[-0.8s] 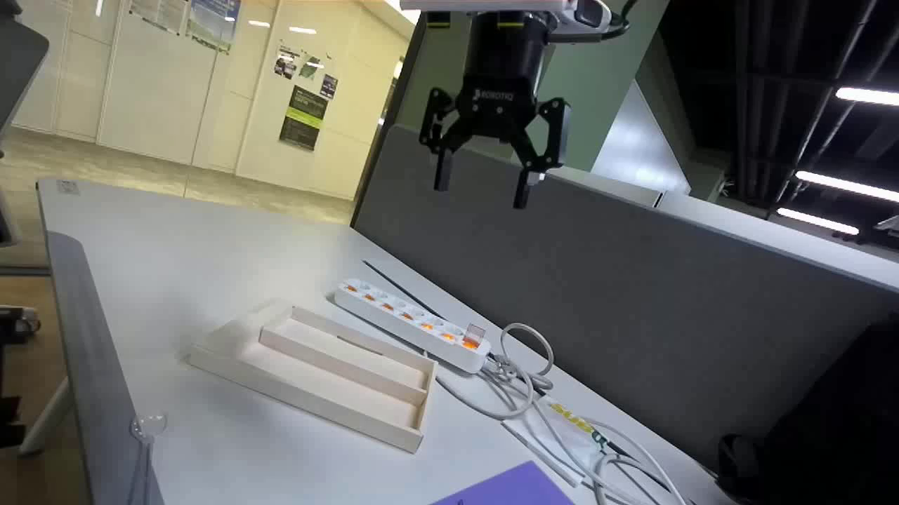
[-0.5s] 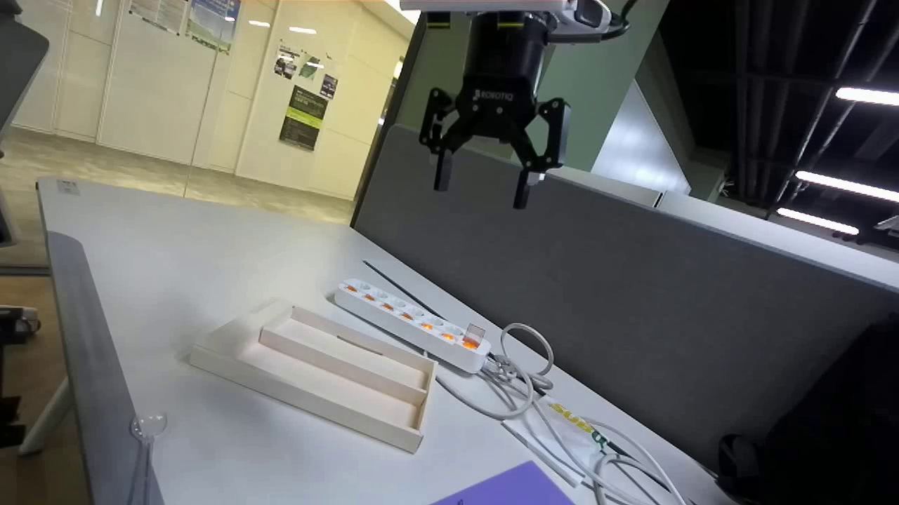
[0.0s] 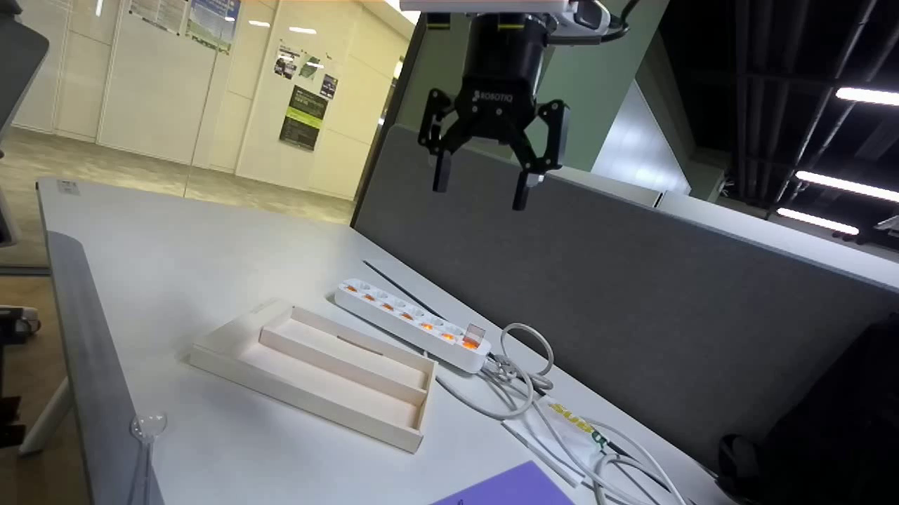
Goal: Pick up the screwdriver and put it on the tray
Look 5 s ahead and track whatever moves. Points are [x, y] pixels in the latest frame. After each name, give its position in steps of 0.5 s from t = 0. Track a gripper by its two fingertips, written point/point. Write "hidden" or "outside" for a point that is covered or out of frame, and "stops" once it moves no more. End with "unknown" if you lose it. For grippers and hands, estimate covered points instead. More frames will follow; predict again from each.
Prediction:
screwdriver with red cap: hidden hidden hidden hidden hidden hidden hidden hidden hidden [497, 435] [458, 379]
black two-finger gripper: [438, 191]/[518, 209] [413, 225]/[492, 267] [425, 326]/[515, 385] [448, 372]/[545, 435] [430, 414]/[526, 483] outside outside outside outside [483, 445]/[506, 452] [445, 388]/[465, 393]

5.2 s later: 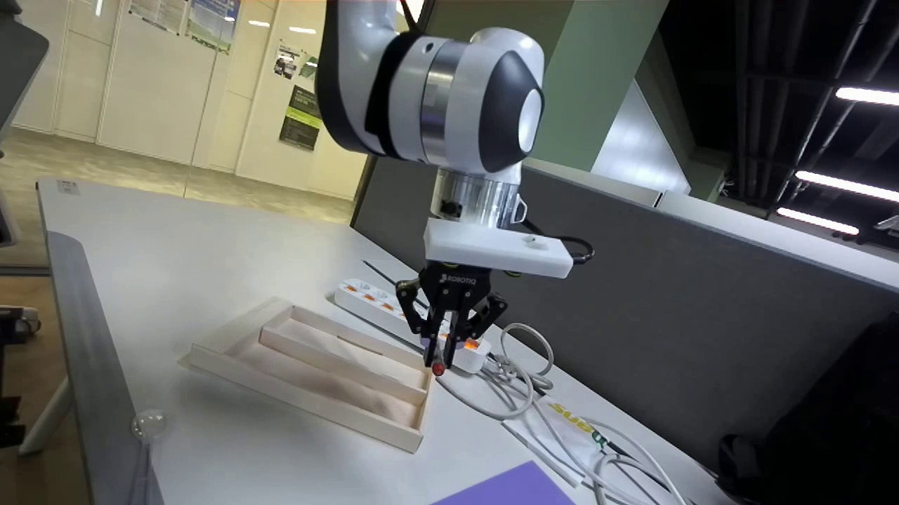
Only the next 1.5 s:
screwdriver with red cap: [441, 355] [422, 372] [403, 396] [399, 400]
black two-finger gripper: [428, 363]/[448, 368] [409, 380]/[429, 383] [392, 403]/[410, 405] [385, 405]/[416, 410]

